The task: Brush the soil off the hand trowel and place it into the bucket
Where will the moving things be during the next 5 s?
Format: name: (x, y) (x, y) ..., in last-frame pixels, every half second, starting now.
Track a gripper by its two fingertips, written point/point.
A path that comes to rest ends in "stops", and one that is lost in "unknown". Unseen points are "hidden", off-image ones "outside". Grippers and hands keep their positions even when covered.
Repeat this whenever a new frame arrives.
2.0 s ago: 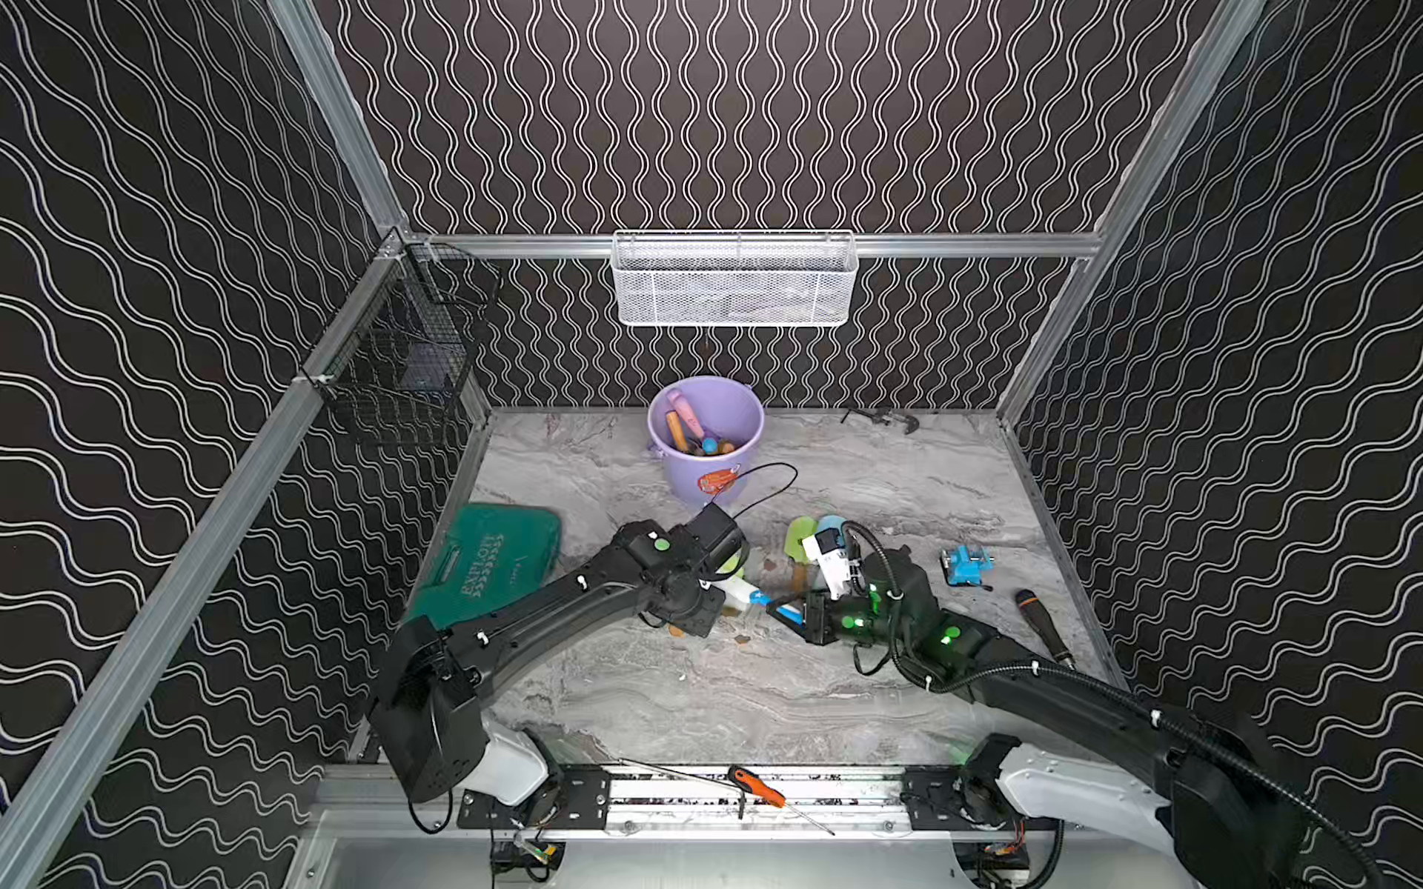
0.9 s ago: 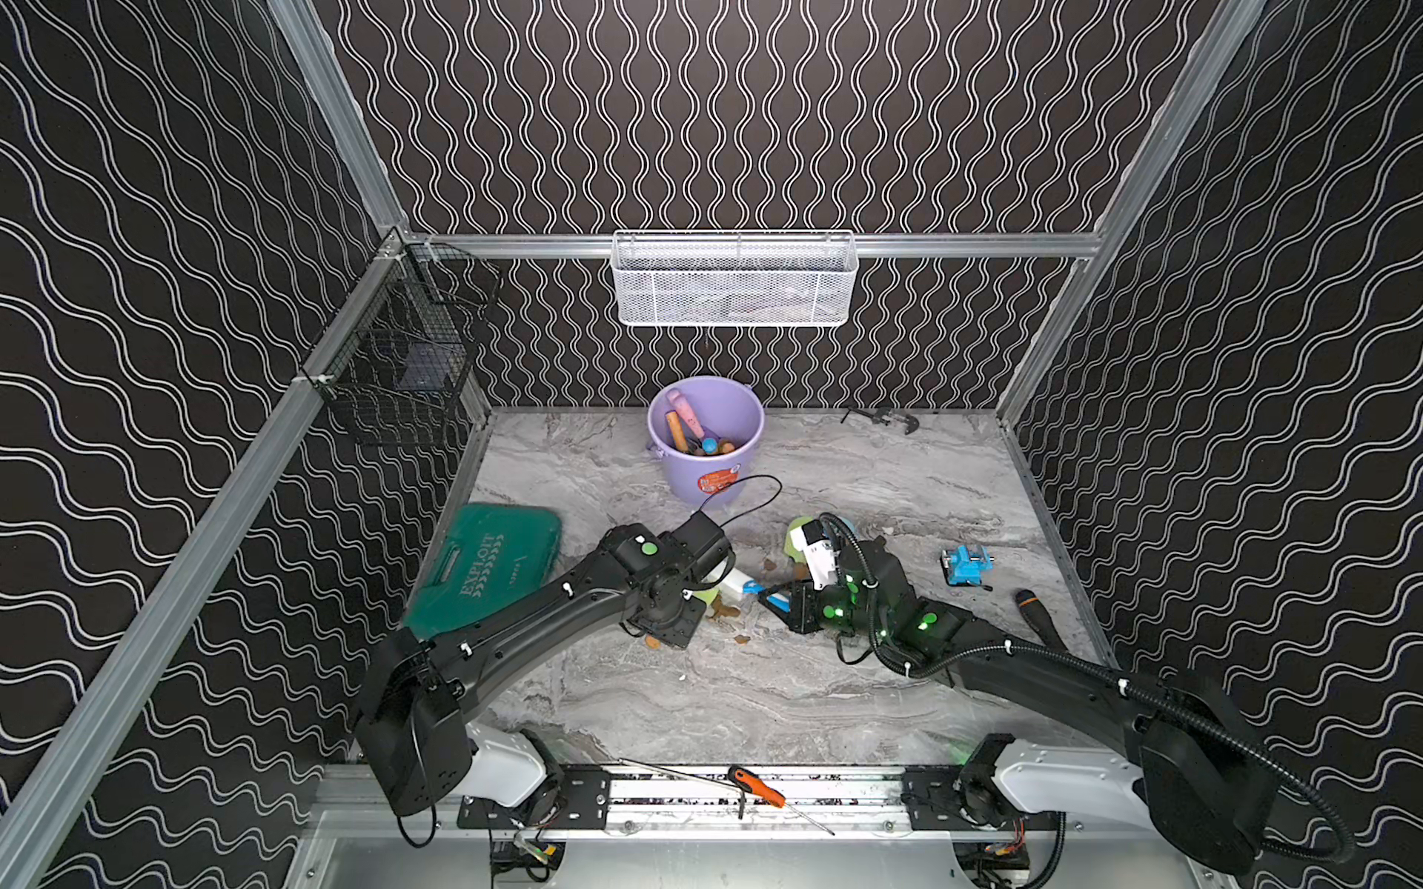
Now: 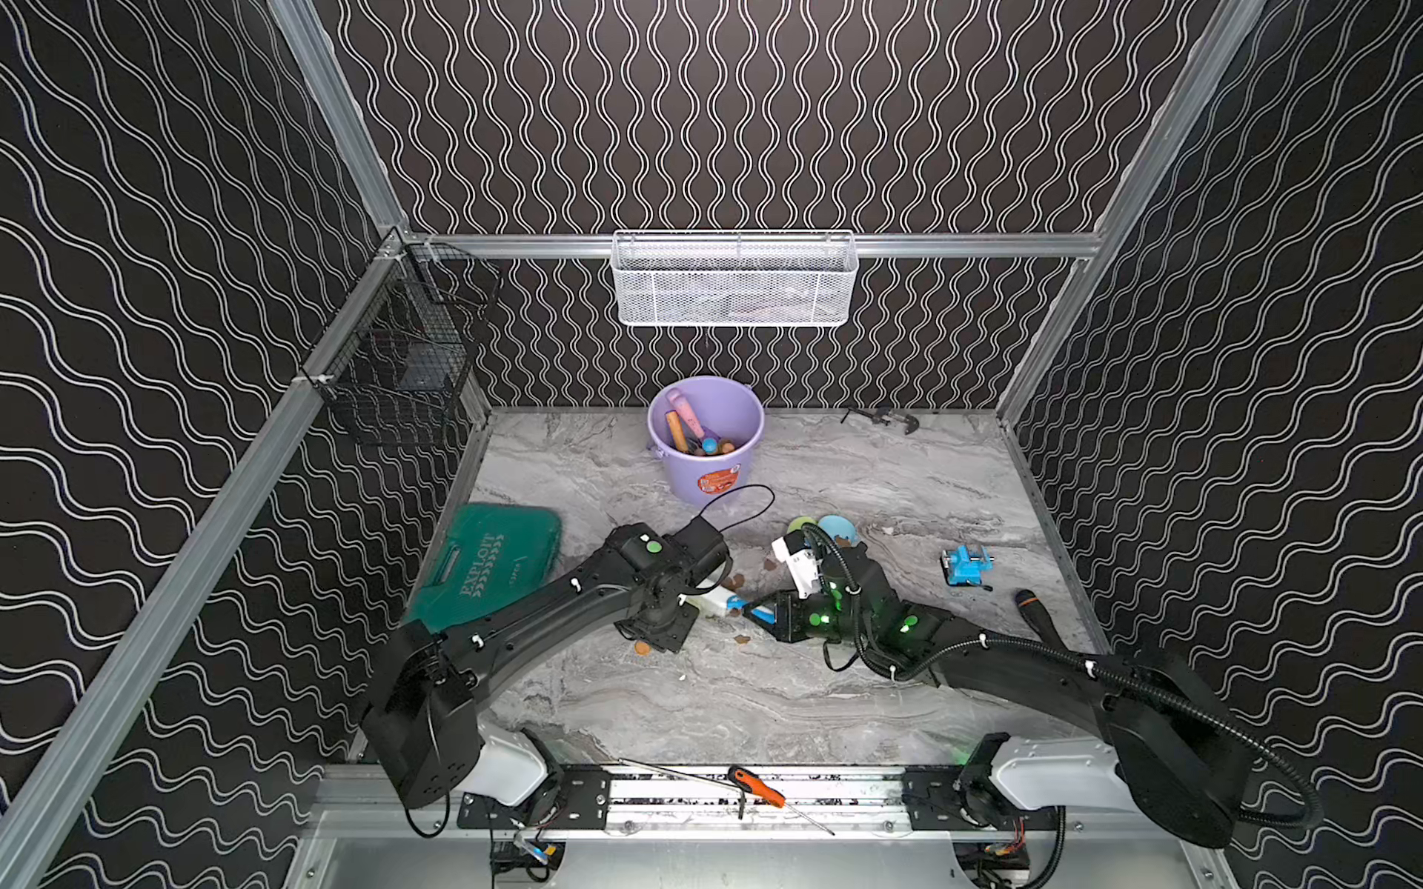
blue and white brush: (736, 605) (751, 582) (763, 587) (769, 585) (769, 576) (764, 561) (765, 556) (768, 555) (766, 552) (759, 548) (744, 551)
green trowel with wooden handle: (683, 611) (683, 611) (683, 609) (679, 596) (682, 581) (688, 564) (691, 555) (693, 548) (687, 552) (670, 571) (663, 579)
robot's left gripper: (650, 631)/(662, 637) (651, 633)/(663, 640) (652, 632)/(665, 638) (655, 629)/(668, 629) (681, 600)/(686, 592) (691, 575)/(691, 565) (694, 568)/(694, 558) (695, 559)/(694, 549) (690, 543)/(695, 535) (663, 608)/(675, 608) (645, 601)/(658, 604)
robot's right gripper: (744, 609)/(751, 608) (750, 584)/(757, 583) (768, 593)/(775, 593) (789, 596)/(793, 599) (786, 586)/(789, 588) (780, 569)/(781, 572) (765, 555)/(765, 557) (761, 587)/(761, 591) (760, 550)/(762, 552) (752, 572)/(760, 573) (727, 595)/(734, 593)

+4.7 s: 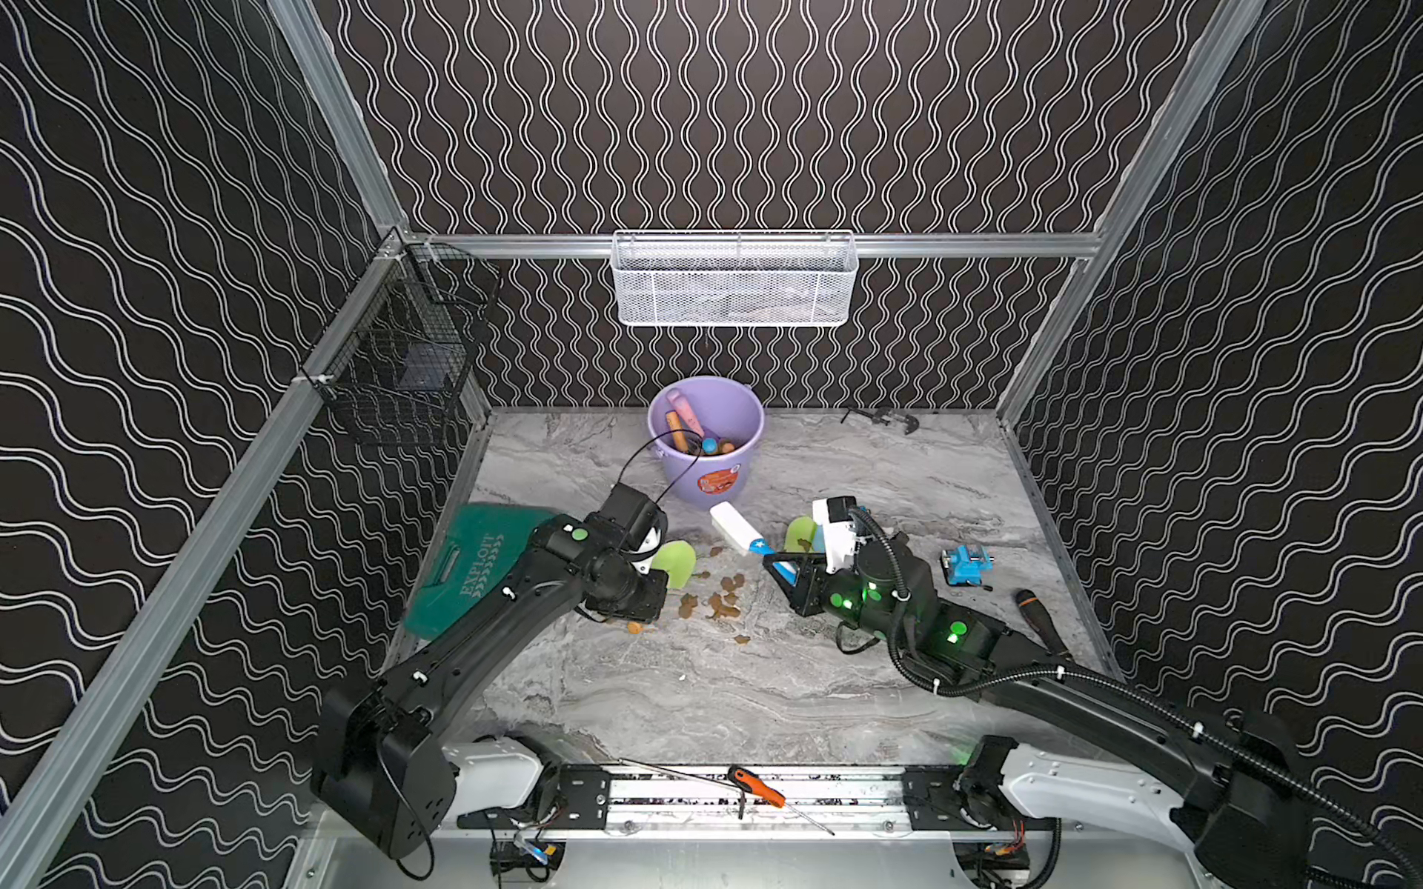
blue and white brush: (756, 547) (734, 555) (757, 549) (797, 537) (814, 533) (829, 541) (847, 563) (858, 580) stops
green trowel with wooden handle: (663, 580) (664, 578) (674, 557) (700, 467) (710, 434) stops
robot's left gripper: (646, 609)/(659, 611) (645, 606)/(658, 609) (650, 595)/(664, 598) (676, 482)/(689, 487) (677, 439)/(688, 444) (662, 430)/(691, 441) (716, 544)/(744, 552) (763, 574)/(789, 585) (784, 584)/(804, 594) (784, 581)/(798, 589) (761, 562)/(771, 566)
robot's right gripper: (765, 560)/(772, 559) (734, 579)/(741, 579) (734, 580)/(740, 579) (811, 545)/(818, 545) (826, 542)/(833, 544) (838, 546)/(845, 547) (851, 581)/(859, 583) (864, 591)/(871, 594) stops

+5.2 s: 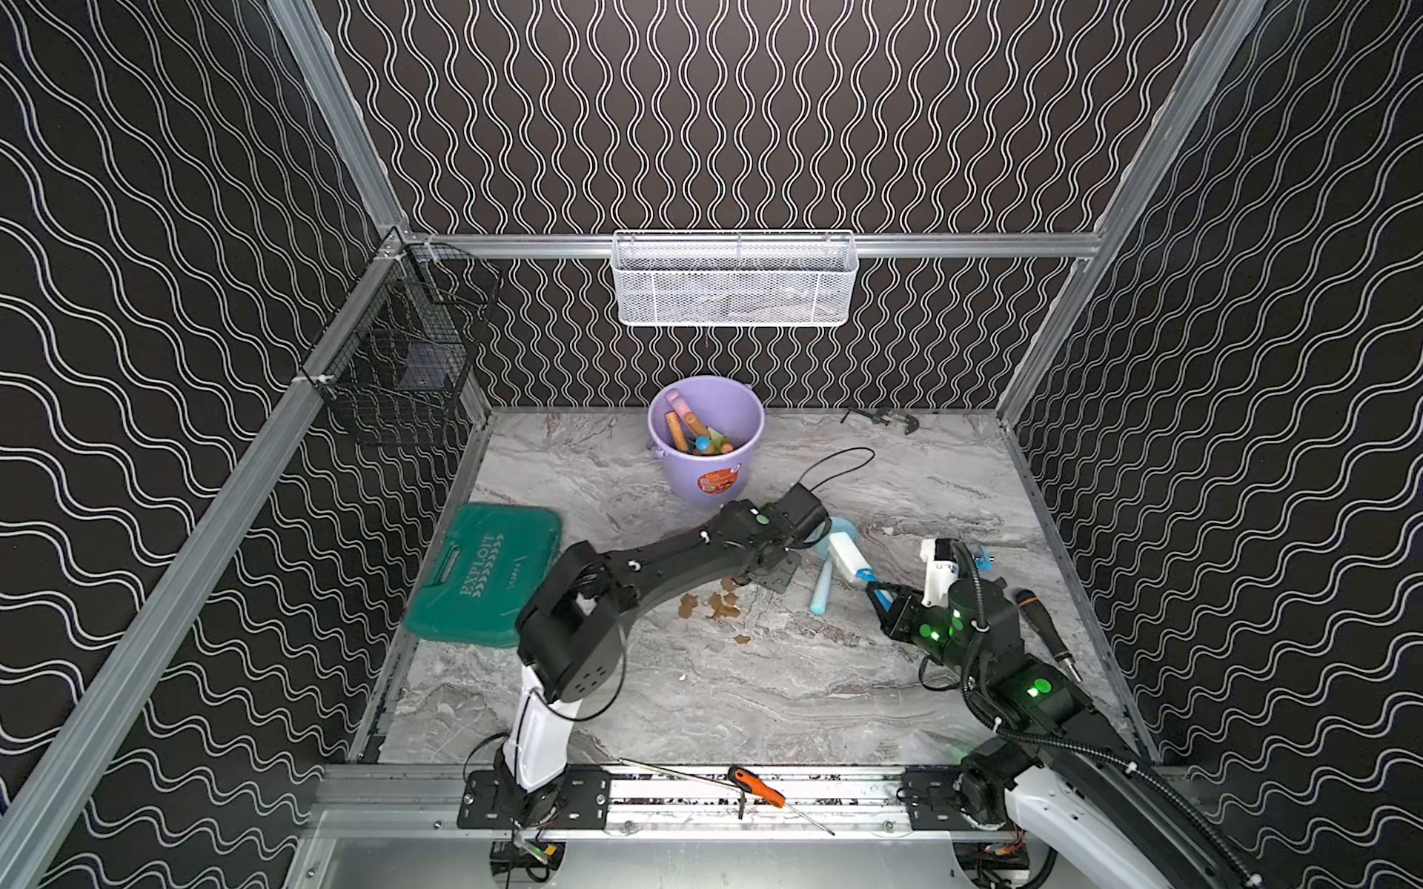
blue and white brush: (863, 573) (803, 596) (780, 598) (764, 600) (800, 565) (825, 560) (805, 556) (790, 551) stops
green trowel with wooden handle: hidden (732, 600) (711, 611) (702, 607) (689, 602) (709, 569) (714, 551) (714, 541) (716, 536) (716, 530) (718, 522)
robot's left gripper: (757, 563)/(767, 569) (706, 620)/(717, 627) (683, 626)/(694, 633) (672, 624)/(683, 631) (664, 629)/(675, 633) (703, 591)/(709, 585) (706, 575)/(710, 567) (709, 564)/(711, 555) (710, 557)/(712, 548) stops
robot's right gripper: (868, 586)/(876, 589) (812, 605)/(816, 605) (788, 607)/(795, 606) (777, 605)/(784, 604) (809, 576)/(816, 577) (832, 573)/(838, 575) (818, 570)/(820, 571) (802, 564)/(804, 564) (803, 579)/(805, 580) (793, 553)/(795, 554) (798, 570)/(800, 571)

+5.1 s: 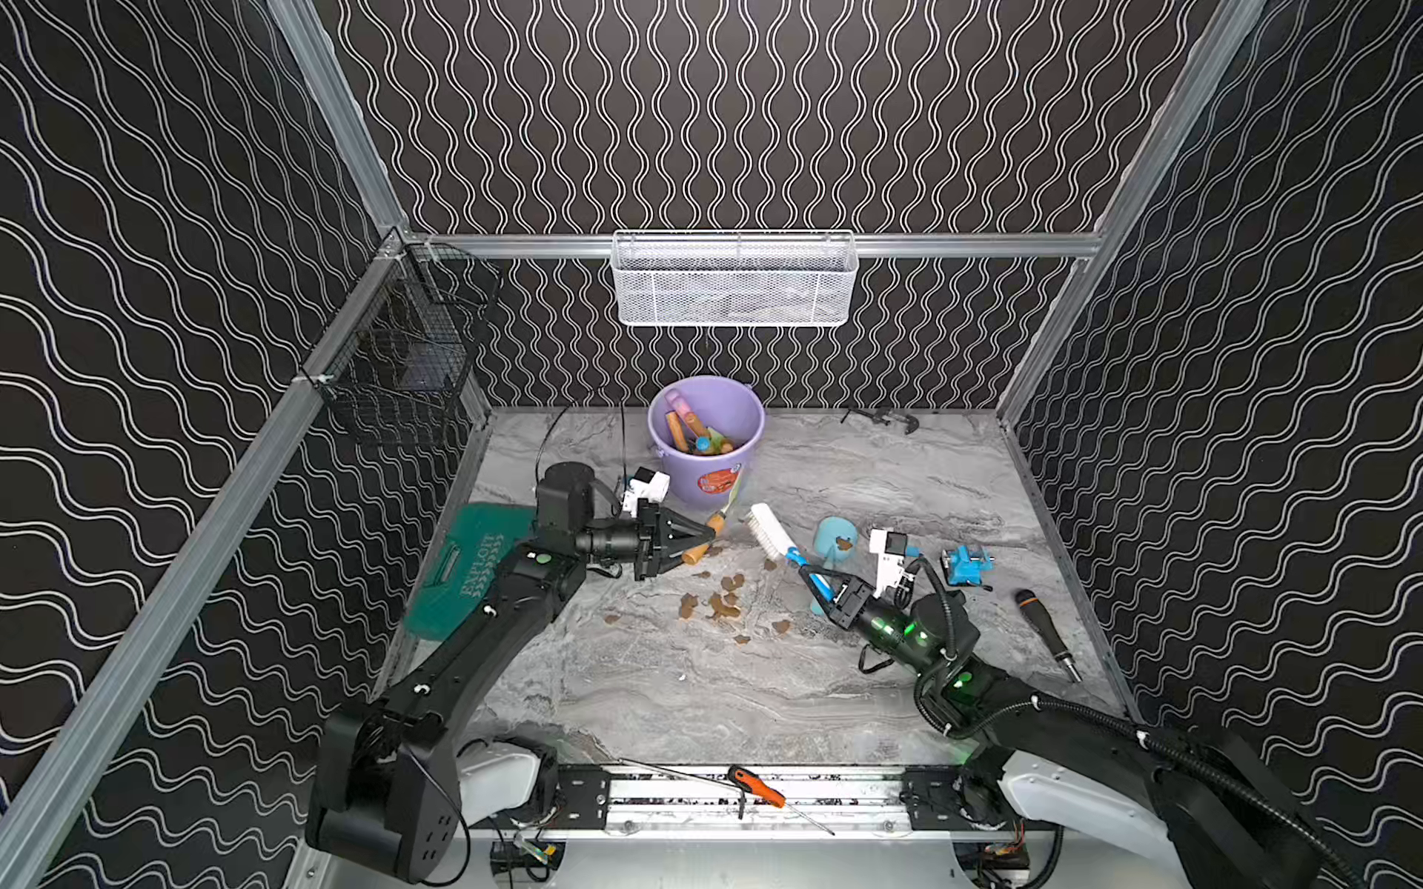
blue and white brush: (794, 553) (787, 553) (755, 562) (722, 571) (766, 556) (809, 549) (826, 553) (828, 562) (856, 573) (889, 584) (906, 589)
green trowel with wooden handle: (718, 520) (732, 553) (708, 562) (684, 571) (683, 551) (711, 462) hidden hidden (720, 433) stops
robot's left gripper: (711, 544)/(713, 536) (720, 588)/(727, 584) (683, 623)/(694, 622) (665, 611)/(677, 613) (651, 599)/(663, 603) (692, 467)/(703, 472) (693, 430)/(717, 441) (685, 456)/(713, 465) (745, 545)/(773, 560) (790, 579)/(820, 598) (804, 579)/(831, 597)
robot's right gripper: (802, 568)/(805, 569) (788, 557)/(792, 559) (797, 554)/(800, 556) (738, 575)/(743, 575) (786, 559)/(793, 561) (816, 561)/(823, 563) (832, 564)/(838, 566) (832, 573)/(838, 575) (861, 583)/(869, 585) (892, 597)/(900, 600) (909, 599)/(917, 604)

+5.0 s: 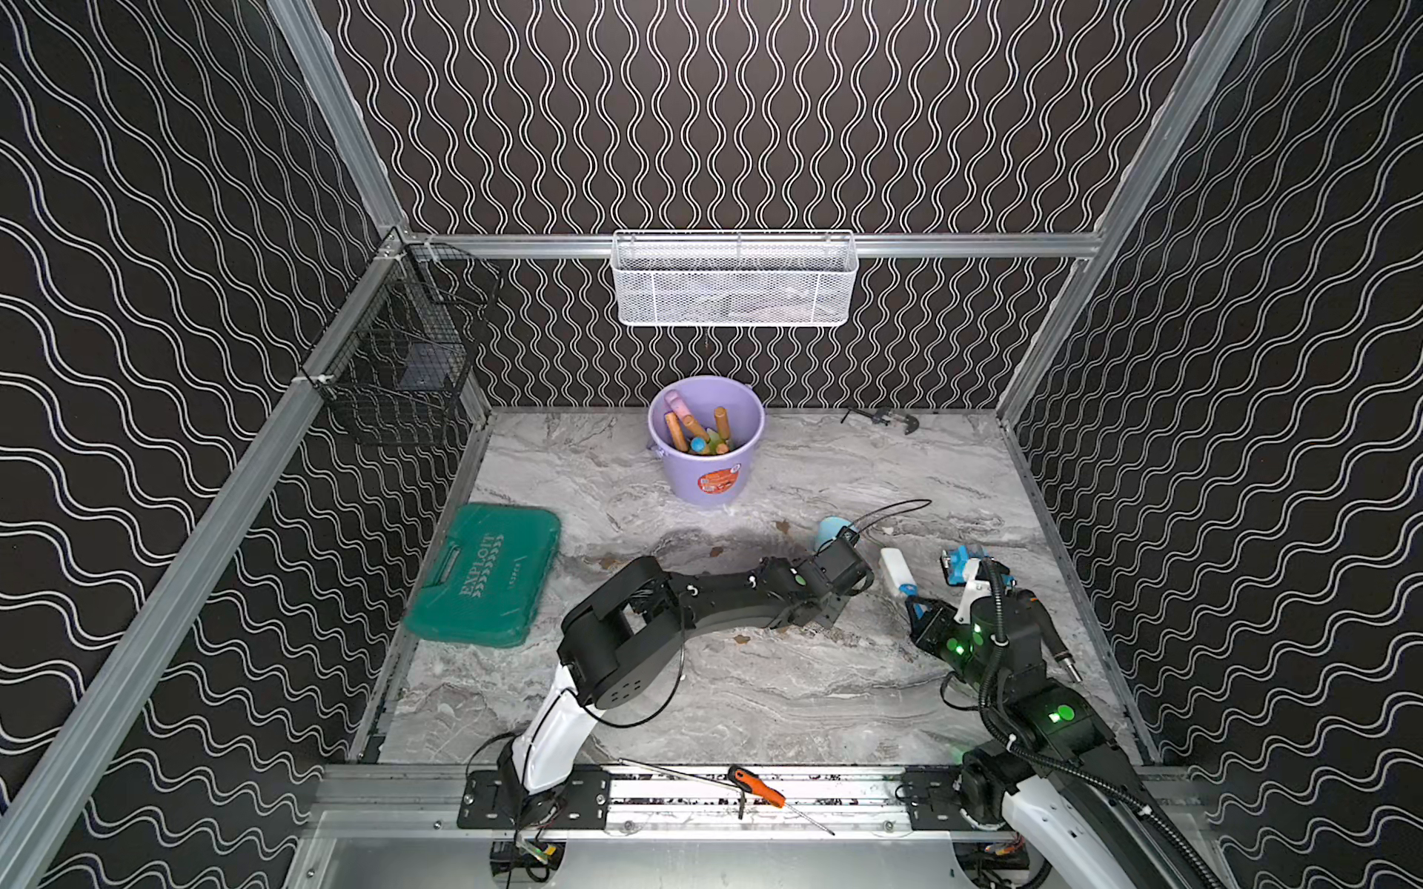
blue and white brush: (907, 589) (905, 587) (903, 582) (880, 574) (838, 582) (826, 572) (806, 579) (820, 560) (841, 557) (862, 554) (864, 555)
light blue trowel: (829, 560) (829, 560) (825, 561) (792, 569) (772, 572) (755, 576) (738, 585) (730, 592) (744, 567) (758, 542) (753, 533)
robot's left gripper: (805, 579)/(832, 597) (812, 578)/(829, 588) (807, 579)/(816, 585) (772, 575)/(783, 583) (740, 584)/(750, 593) (729, 587)/(739, 596) (714, 595)/(724, 604) (709, 609)/(720, 617) (731, 573)/(740, 569) (754, 554)/(757, 546) (756, 543)/(758, 534)
robot's right gripper: (908, 600)/(917, 604) (906, 601)/(914, 605) (907, 592)/(915, 596) (884, 584)/(891, 586) (840, 588)/(844, 589) (836, 574)/(843, 575) (806, 591)/(812, 591) (829, 566)/(836, 567) (881, 568)/(887, 571) (874, 567)/(879, 569) (858, 560)/(862, 561)

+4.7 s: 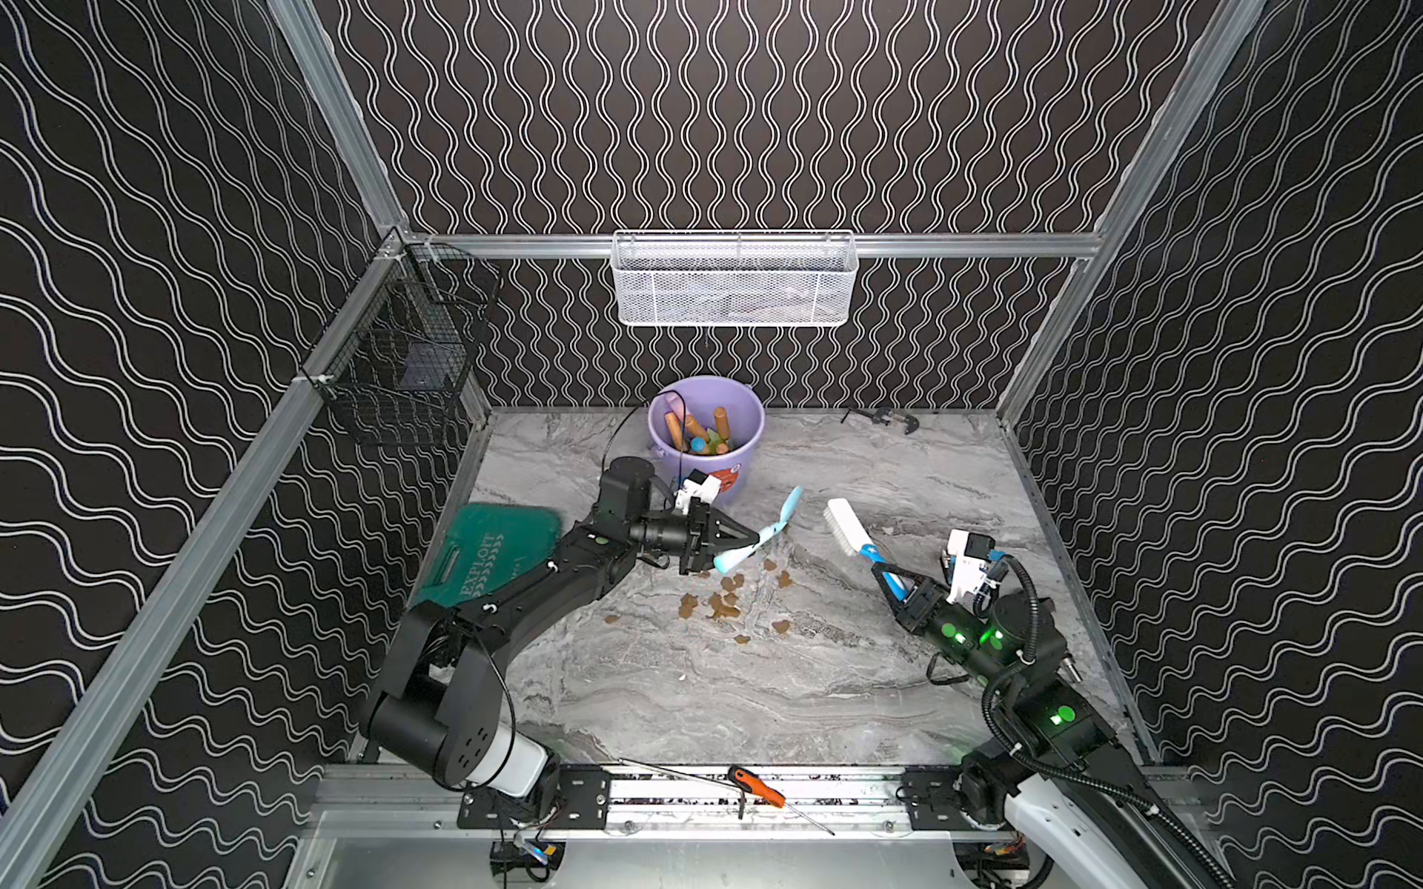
light blue trowel: (763, 533) (748, 533) (734, 533) (720, 533) (709, 470) (703, 416) (710, 428) stops
robot's left gripper: (754, 548)/(757, 540) (756, 542)/(758, 533) (755, 540)/(758, 531) (711, 548)/(721, 546) (682, 474)/(694, 475) (690, 431)/(702, 432) (679, 425)/(708, 428) (655, 445)/(716, 456) (607, 508)/(671, 517) (604, 524)/(668, 530) (610, 533)/(673, 539)

